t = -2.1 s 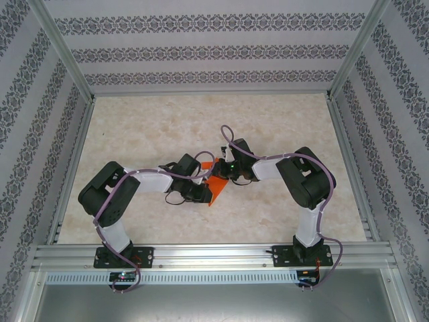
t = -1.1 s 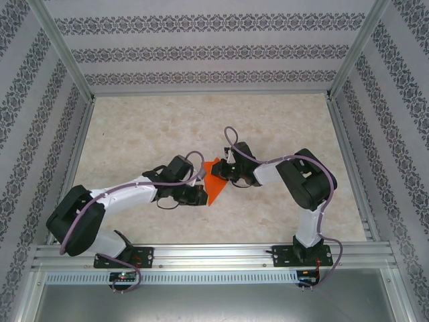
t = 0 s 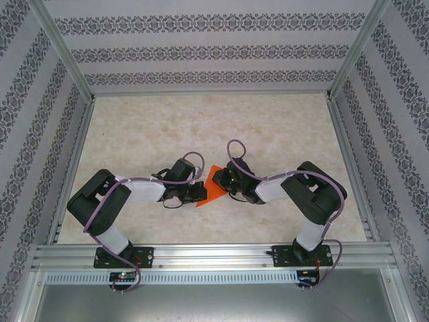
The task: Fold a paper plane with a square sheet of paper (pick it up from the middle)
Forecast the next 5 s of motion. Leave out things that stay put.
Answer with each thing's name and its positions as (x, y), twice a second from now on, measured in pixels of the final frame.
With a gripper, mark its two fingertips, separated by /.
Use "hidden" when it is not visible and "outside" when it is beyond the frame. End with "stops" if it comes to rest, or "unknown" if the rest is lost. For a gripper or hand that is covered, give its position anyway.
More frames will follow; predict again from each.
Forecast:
robot's left gripper: (206, 198)/(206, 198) (206, 198)/(206, 198) (206, 198)/(206, 198) (205, 198)/(205, 198) (205, 198)/(205, 198) (205, 198)/(206, 198) (206, 199)/(206, 199) (202, 208)/(202, 208) (196, 207)/(196, 207) (199, 187)/(200, 187) (202, 184)/(205, 184)
robot's right gripper: (213, 178)/(215, 179) (210, 185)/(210, 185) (207, 189)/(207, 189) (216, 179)/(217, 179) (229, 167)/(230, 168) (220, 166)/(222, 167) (214, 176)/(214, 177) (214, 177)/(214, 177) (211, 174)/(212, 175) (215, 164)/(219, 165) (225, 178)/(230, 180)

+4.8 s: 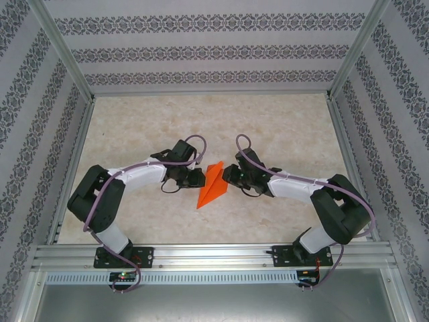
robot's right gripper: (224, 176)/(228, 178) (224, 181)/(230, 184) (222, 184)/(228, 188) (223, 184)/(228, 188) (223, 186)/(228, 189) (223, 187)/(227, 190) (222, 181)/(227, 185) (218, 178)/(224, 182) (215, 184)/(220, 187) (213, 183)/(216, 185) (214, 179)/(215, 179)

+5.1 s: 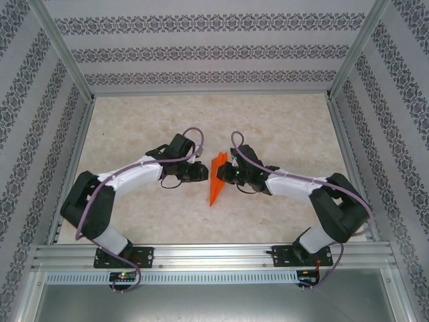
orange folded paper: (218, 176) (245, 176) (216, 188) (214, 188) (212, 188) (210, 188) stops
robot's left gripper: (203, 178)/(207, 178) (179, 172)/(185, 170) (149, 181)/(157, 176) (158, 182)/(167, 176) (181, 185)/(190, 181) (181, 187)/(190, 183) (180, 188)/(189, 183) (182, 183)/(192, 178) (189, 184)/(199, 179) stops
robot's right gripper: (217, 174)/(217, 175) (242, 161)/(242, 161) (214, 184)/(217, 183) (201, 178)/(219, 177) (224, 189)/(225, 189) (223, 189)/(224, 189) (227, 187)/(230, 187) (226, 189)/(227, 189) (216, 190)/(216, 190) (210, 190)/(210, 190) (219, 198)/(219, 198)

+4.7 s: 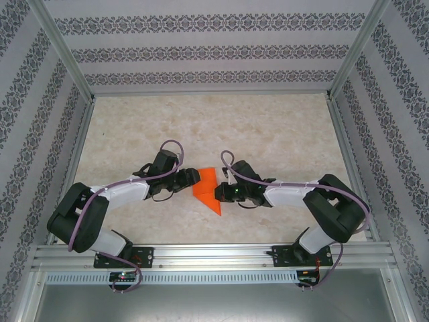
robot's left gripper: (189, 184)/(199, 179) (193, 189)/(204, 184) (190, 189)/(201, 184) (189, 186)/(200, 181) (189, 187)/(200, 181) (187, 189)/(199, 184) (187, 189)/(199, 184) (188, 189)/(199, 183) (189, 190)/(201, 184) (191, 190)/(202, 185) (201, 188)/(209, 184)
robot's right gripper: (214, 196)/(214, 196) (218, 198)/(218, 198) (218, 198)/(219, 198) (218, 197)/(219, 197) (217, 192)/(218, 193) (218, 192)/(220, 193) (218, 192)/(220, 193) (224, 186)/(226, 187) (212, 190)/(215, 190) (216, 192)/(218, 192) (216, 191)/(218, 192)

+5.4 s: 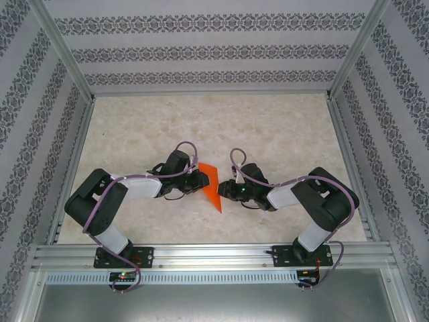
robot's left gripper: (207, 185)/(210, 183) (207, 182)/(207, 182) (207, 181)/(207, 181) (207, 181)/(208, 181) (208, 181)/(208, 181) (207, 181)/(208, 181) (196, 177)/(205, 172) (194, 184)/(206, 177) (201, 183)/(204, 181) stops
robot's right gripper: (216, 191)/(218, 192) (220, 187)/(224, 188) (214, 198)/(222, 192) (209, 203)/(214, 196) (209, 198)/(212, 195) (210, 195)/(210, 195) (212, 194)/(212, 194) (210, 197)/(210, 197) (209, 199)/(209, 199) (209, 201)/(212, 198) (212, 198)/(213, 196)

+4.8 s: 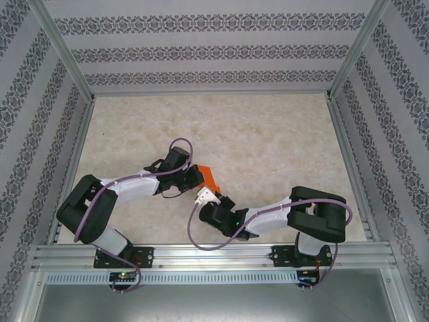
robot's left gripper: (203, 181)/(203, 181) (203, 182)/(204, 181) (203, 180)/(203, 180) (202, 180)/(203, 180) (202, 181)/(202, 181) (195, 178)/(204, 173) (193, 179)/(202, 175) (202, 181)/(210, 177) (203, 182)/(212, 178) (187, 181)/(202, 173) (192, 187)/(205, 180)

